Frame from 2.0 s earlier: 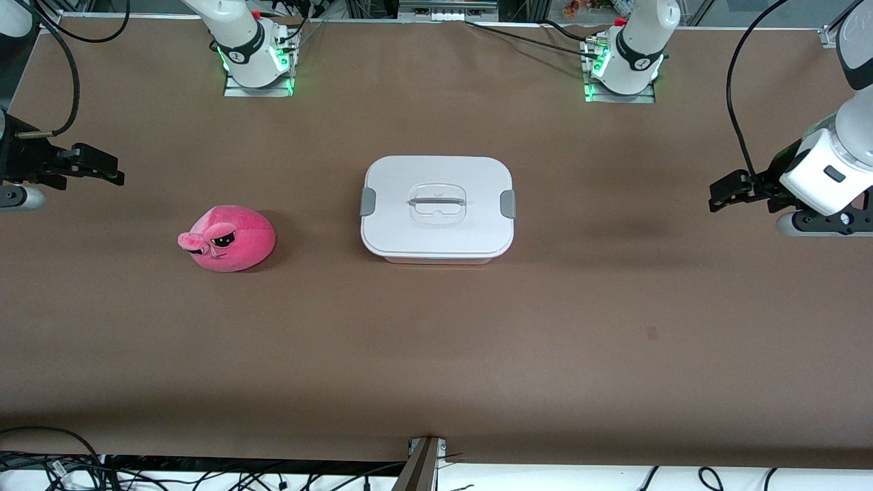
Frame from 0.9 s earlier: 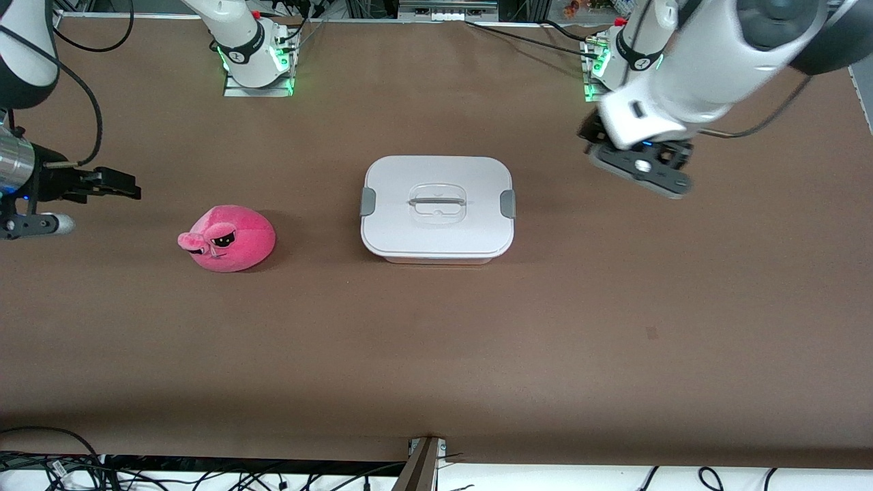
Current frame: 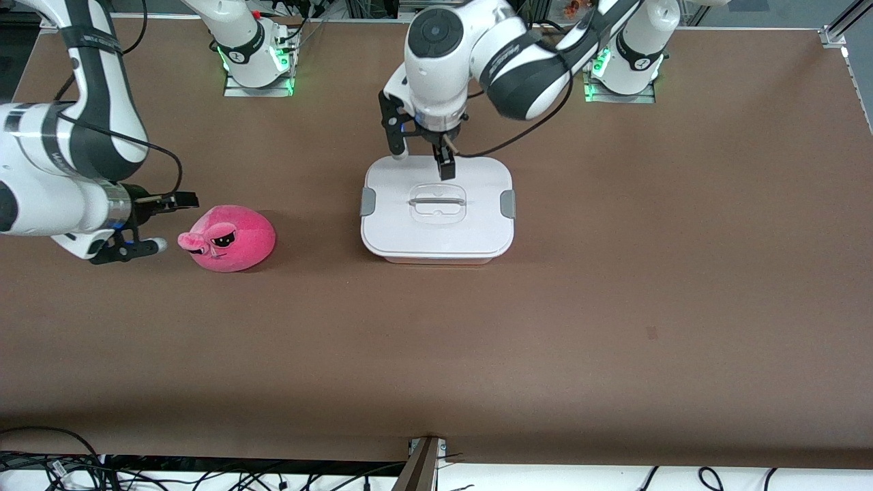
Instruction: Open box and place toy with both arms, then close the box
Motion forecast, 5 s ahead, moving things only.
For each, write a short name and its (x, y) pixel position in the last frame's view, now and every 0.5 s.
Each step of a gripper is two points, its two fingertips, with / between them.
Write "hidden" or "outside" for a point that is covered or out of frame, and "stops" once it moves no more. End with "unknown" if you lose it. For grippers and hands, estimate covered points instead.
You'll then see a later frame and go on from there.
pink plush toy: (229, 239) (229, 239) (231, 241) (235, 244) (255, 242) (312, 217) (356, 201) (375, 198) (404, 203) (432, 212) (432, 215)
white box lid with grey handle: (438, 206) (438, 206) (438, 205) (446, 195) (503, 175) (615, 190) (679, 205) (690, 207) (696, 208) (694, 209) (649, 203)
robot's left gripper: (436, 136)/(446, 174) (445, 181)/(450, 217) (443, 192)/(445, 207) (451, 190)/(451, 193) (510, 159)/(510, 163) (635, 186)/(635, 190) (707, 203)/(707, 207) (708, 204)/(708, 208) (712, 205)/(712, 209) (709, 205)/(709, 209) (677, 197)/(677, 201)
robot's right gripper: (154, 210)/(194, 203) (186, 216)/(223, 206) (196, 237)/(228, 226) (211, 242)/(216, 240) (226, 238)/(229, 237) (299, 209)/(302, 206) (358, 178)/(360, 175) (380, 182)/(381, 179) (403, 187)/(405, 184) (423, 197)/(448, 177) (354, 225)/(397, 208)

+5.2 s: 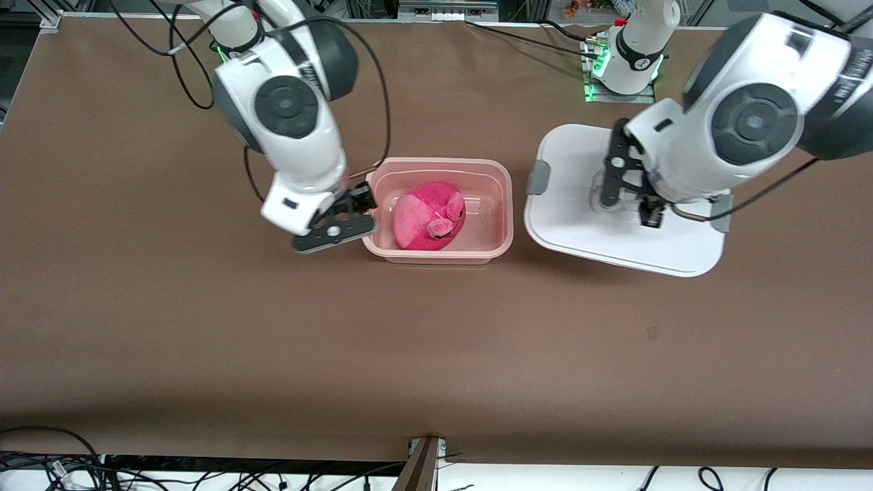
white box lid with grey handle: (628, 200) (550, 203) (484, 205) (468, 205) (453, 206) (439, 206) stops
robot's left gripper: (642, 195)/(641, 198) (543, 202)/(541, 205) (501, 202)/(500, 206) (457, 200)/(457, 203) (447, 196)/(446, 199) stops
robot's right gripper: (312, 230)/(359, 217) (285, 230)/(333, 220) (245, 243)/(295, 238) (204, 241)/(256, 240) (186, 240)/(237, 240) (169, 239)/(221, 238) (140, 240)/(193, 237) (104, 218)/(159, 218) (68, 198)/(123, 202) (48, 190)/(103, 185) (49, 181)/(103, 179)

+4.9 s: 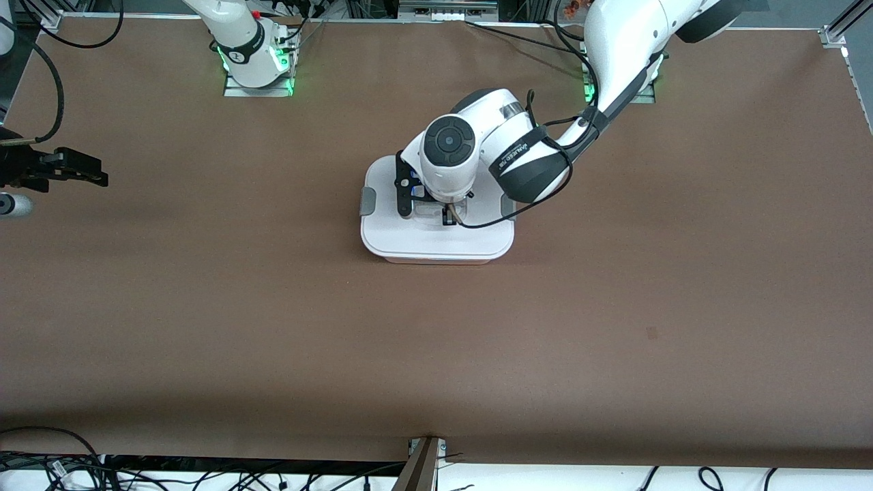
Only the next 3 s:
robot's left gripper: (448, 202)/(448, 205) (447, 202)/(448, 205) (446, 192)/(450, 216) (462, 176)/(477, 216) (533, 175)/(569, 210) (656, 213)/(712, 229) (695, 189)/(752, 195)

